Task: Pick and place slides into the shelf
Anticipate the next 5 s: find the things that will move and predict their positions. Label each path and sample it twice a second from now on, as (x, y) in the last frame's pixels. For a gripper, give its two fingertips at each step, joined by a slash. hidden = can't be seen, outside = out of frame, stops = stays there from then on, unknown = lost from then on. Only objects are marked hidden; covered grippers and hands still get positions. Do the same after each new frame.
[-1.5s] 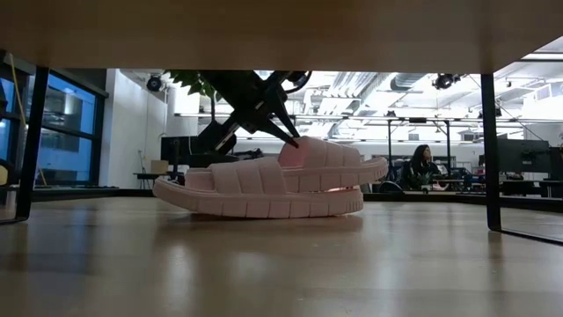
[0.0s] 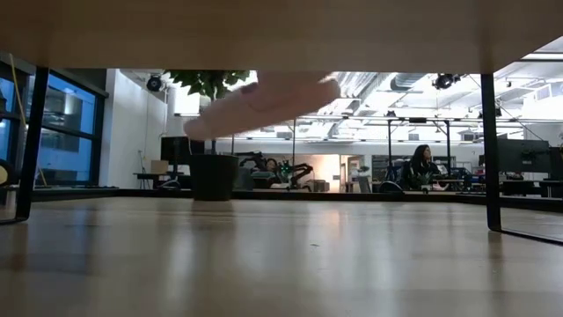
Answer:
pink slide sandal: (262, 105) (227, 77) hidden hidden hidden hidden hidden hidden hidden hidden hidden

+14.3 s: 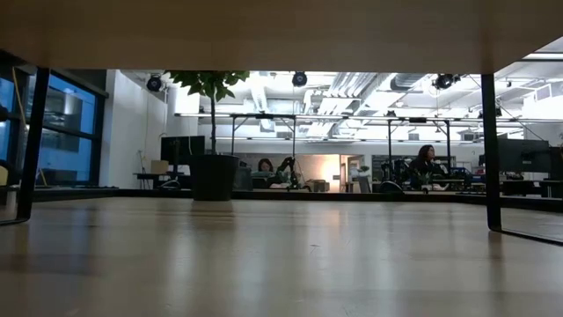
right gripper: outside outside outside outside outside outside outside outside outside (420, 80)/(421, 77) (420, 101)/(421, 98)

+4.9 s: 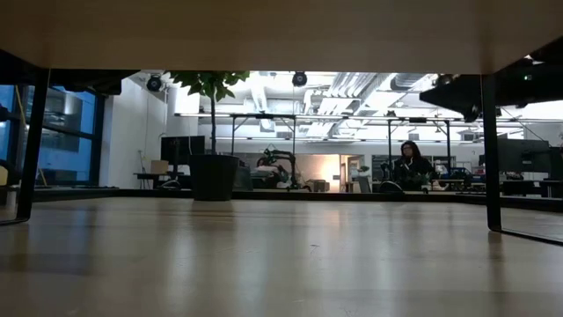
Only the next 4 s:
right gripper: (420, 98)/(421, 95) (421, 114)/(422, 112) (421, 120)/(422, 118) stops

